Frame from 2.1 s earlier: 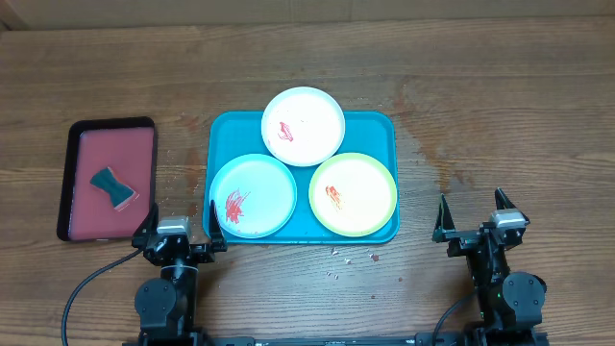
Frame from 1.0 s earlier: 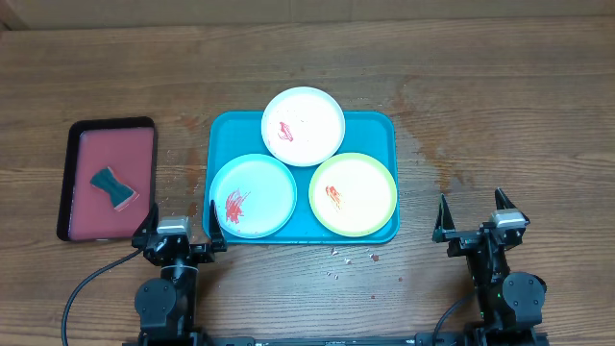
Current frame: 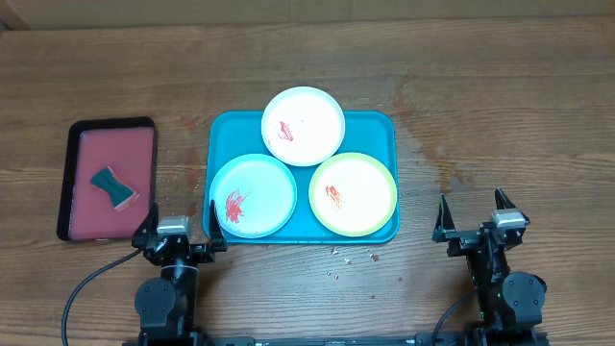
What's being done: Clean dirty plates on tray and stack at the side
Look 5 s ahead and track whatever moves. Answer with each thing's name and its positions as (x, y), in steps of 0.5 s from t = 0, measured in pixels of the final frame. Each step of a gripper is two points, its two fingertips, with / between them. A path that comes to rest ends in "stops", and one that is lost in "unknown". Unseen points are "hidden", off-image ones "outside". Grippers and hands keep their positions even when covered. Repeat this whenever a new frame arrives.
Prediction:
robot's left gripper: (158, 205)/(210, 202) (170, 198)/(222, 200) (168, 185)/(221, 200) (165, 168)/(219, 174) (174, 126)/(226, 126) (106, 155)/(143, 121) (82, 191)/(107, 156) (101, 195)/(127, 164) (114, 188)/(115, 187) (117, 221)/(139, 197) (105, 210)/(133, 179)

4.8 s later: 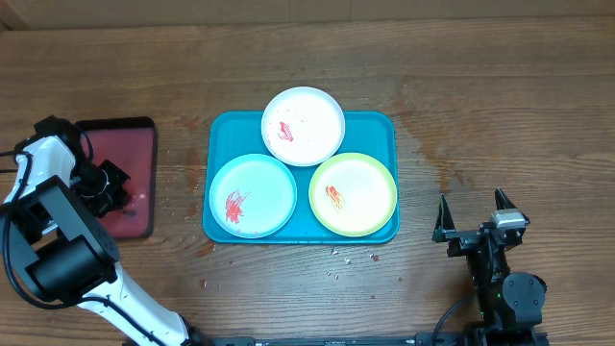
green and pink sponge: (113, 191) (113, 191) (115, 196) (115, 195) (100, 180) (103, 177) (114, 169) (119, 150) (140, 139) (223, 161) (258, 175)
robot's left gripper: (125, 204)/(126, 204) (103, 200)/(125, 176) (110, 211)/(132, 185) (124, 201)/(125, 201) (112, 189)/(112, 188) (99, 163)/(99, 163) (111, 168)/(111, 168) (125, 180)/(125, 180) (157, 136)/(157, 136) (266, 162)/(267, 162) (252, 181)/(253, 181)
robot's right gripper: (441, 196)/(494, 189) (441, 196)/(494, 189) (441, 196)/(493, 189) (441, 196)/(493, 189) (441, 196)/(493, 189) (441, 196)/(494, 189) (441, 196)/(493, 189) (441, 196)/(494, 189) (441, 196)/(494, 189) (441, 196)/(494, 189) (430, 197)/(482, 182)

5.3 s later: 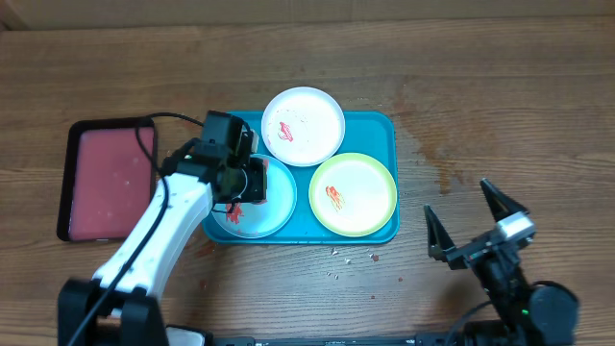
green and pink sponge: (258, 181) (258, 190) (257, 193) (257, 193) (257, 193) (257, 193) (257, 193) (257, 193) (248, 196) (244, 198) (245, 201)
robot's left gripper: (257, 186)/(257, 186) (252, 199)/(269, 197) (242, 183)/(265, 178) (202, 180)/(227, 169) (202, 181)/(228, 170) (206, 180)/(230, 170) (228, 173)/(247, 167) (249, 187)/(264, 183) (248, 192)/(249, 192) (225, 179)/(226, 179) (248, 201)/(249, 201)
robot's right gripper: (426, 205)/(479, 180) (409, 139)/(452, 114) (366, 118)/(407, 116) (318, 128)/(331, 126) (287, 170)/(300, 167) (287, 177)/(300, 174) (292, 181)/(300, 179) (291, 180)/(298, 179) stops

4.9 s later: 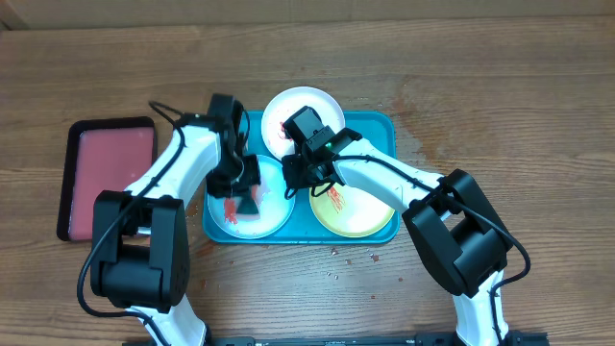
green and pink sponge: (247, 198) (236, 206) (217, 203) (246, 193) (222, 202) (224, 180) (181, 176) (124, 171) (105, 160) (85, 167) (80, 171)
light blue plate: (251, 197) (248, 197) (241, 194) (243, 191) (241, 191) (241, 192) (248, 171) (257, 136) (258, 125) (262, 125) (261, 133)
robot's left gripper: (247, 192)/(247, 192) (227, 205)/(227, 205) (206, 192)/(207, 192) (248, 190)/(249, 190) (213, 196)/(213, 196) (220, 172)/(221, 172) (180, 147)/(180, 147) (104, 160)/(104, 160) (92, 146)/(92, 146) (70, 159)/(70, 159) (66, 162)/(66, 162)
robot's right gripper: (290, 179)/(297, 178) (288, 176)/(290, 176) (286, 178)/(287, 177) (286, 179)/(293, 178) (285, 184)/(294, 182) (280, 187)/(289, 185) (289, 180)/(289, 180) (293, 118)/(293, 118) (296, 105)/(296, 105) (274, 103)/(274, 103) (277, 115)/(277, 115)

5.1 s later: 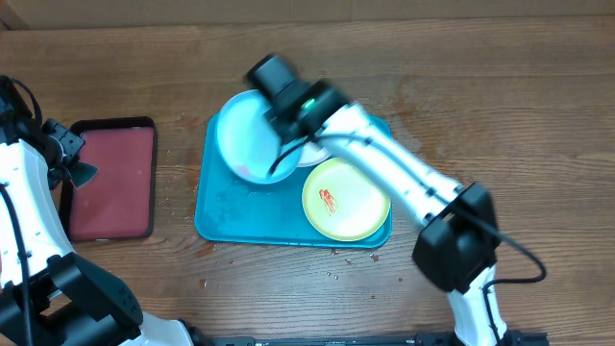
green and pink sponge: (81, 171) (82, 171) (84, 171) (84, 170) (86, 169) (90, 167) (92, 165) (96, 163) (113, 154) (183, 137) (269, 157)
light blue plate: (259, 136) (397, 86) (452, 96) (443, 111) stops
white plate: (301, 127) (301, 127) (301, 127) (301, 127) (301, 127) (298, 129) (287, 136) (271, 146) (264, 150) (263, 155) (262, 156)
robot's left gripper: (66, 162)/(66, 162) (68, 163)/(68, 162) (70, 162)/(70, 161) (72, 160)/(72, 160) (73, 159)/(73, 158) (79, 155)/(79, 155) (79, 155)/(80, 154) (80, 154)/(80, 154) (106, 141)/(107, 140) (179, 125)/(180, 124) (272, 145)/(272, 145)
robot's right gripper: (301, 111)/(301, 111) (455, 86)/(455, 86) (491, 122)/(494, 123) (439, 105)/(458, 117) (355, 87)/(381, 85) (315, 118)/(334, 111) (323, 121)/(331, 118) (298, 141)/(308, 137) (301, 145)/(308, 142) (302, 144)/(302, 144) (301, 145)/(301, 145)

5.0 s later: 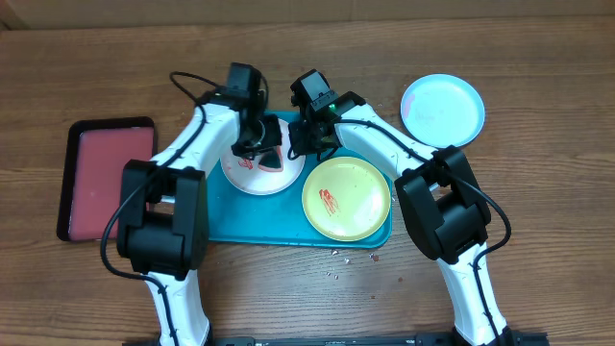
green and pink sponge: (269, 157) (250, 163) (255, 148) (252, 153) (215, 148) (157, 149) (110, 162) stops
white plate: (262, 156) (260, 157) (259, 157) (258, 158) (261, 158) (267, 143) (275, 122) (283, 119) (342, 96) (408, 97) (446, 110)
robot's left gripper: (272, 145)/(272, 145) (235, 155)/(235, 155) (231, 132)/(231, 132) (261, 148)/(261, 148) (210, 150)/(210, 150) (122, 130)/(123, 130) (102, 154)/(102, 154) stops
robot's right gripper: (301, 145)/(301, 145) (300, 146)/(300, 146) (299, 147)/(299, 147) (299, 147)/(299, 147) (297, 151)/(297, 151) (304, 116)/(304, 116) (284, 107)/(284, 106) (289, 97)/(289, 97) (375, 89)/(375, 89) (488, 100)/(488, 100) (462, 122)/(473, 126)

